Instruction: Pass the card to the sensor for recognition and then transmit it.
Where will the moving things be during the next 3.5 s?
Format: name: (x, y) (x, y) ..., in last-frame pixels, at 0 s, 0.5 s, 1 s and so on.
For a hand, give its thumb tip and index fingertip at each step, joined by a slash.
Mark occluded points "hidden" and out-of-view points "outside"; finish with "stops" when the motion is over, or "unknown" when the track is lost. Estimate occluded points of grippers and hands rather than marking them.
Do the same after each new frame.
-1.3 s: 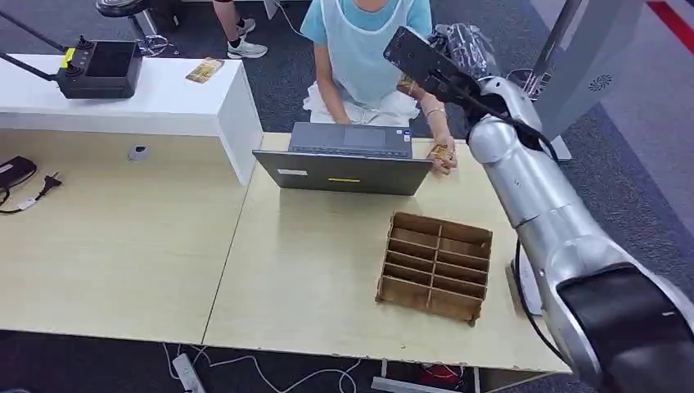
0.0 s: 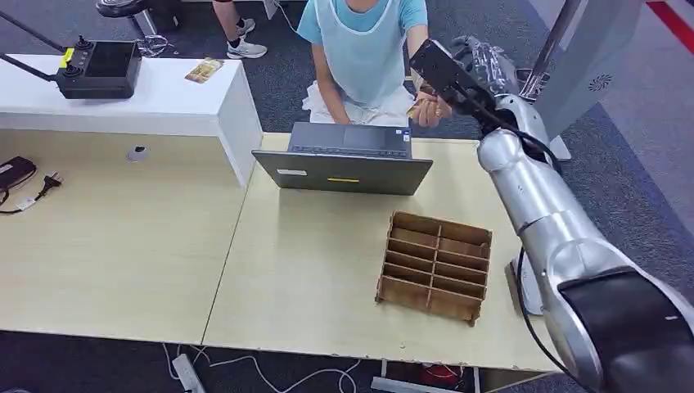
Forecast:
yellow printed card: (426, 90) (431, 109) (436, 128) (441, 141) stops
yellow printed card: (418, 107) (390, 112) (362, 117) hidden hidden hidden hidden hidden
black robot hand: (416, 75)/(453, 43) (442, 59)/(501, 28) (468, 42)/(549, 12) (478, 101)/(547, 33) (491, 222)/(538, 123) (490, 292)/(534, 196) (477, 302)/(519, 215) (476, 299)/(520, 216)
human hand on the left: (352, 126)/(348, 135) (353, 121)/(354, 128) (354, 116)/(359, 121) (358, 117)/(366, 128) stops
human hand on the right: (420, 99)/(427, 94) (427, 111)/(435, 113) (434, 123)/(443, 132) (438, 132)/(448, 144) stops

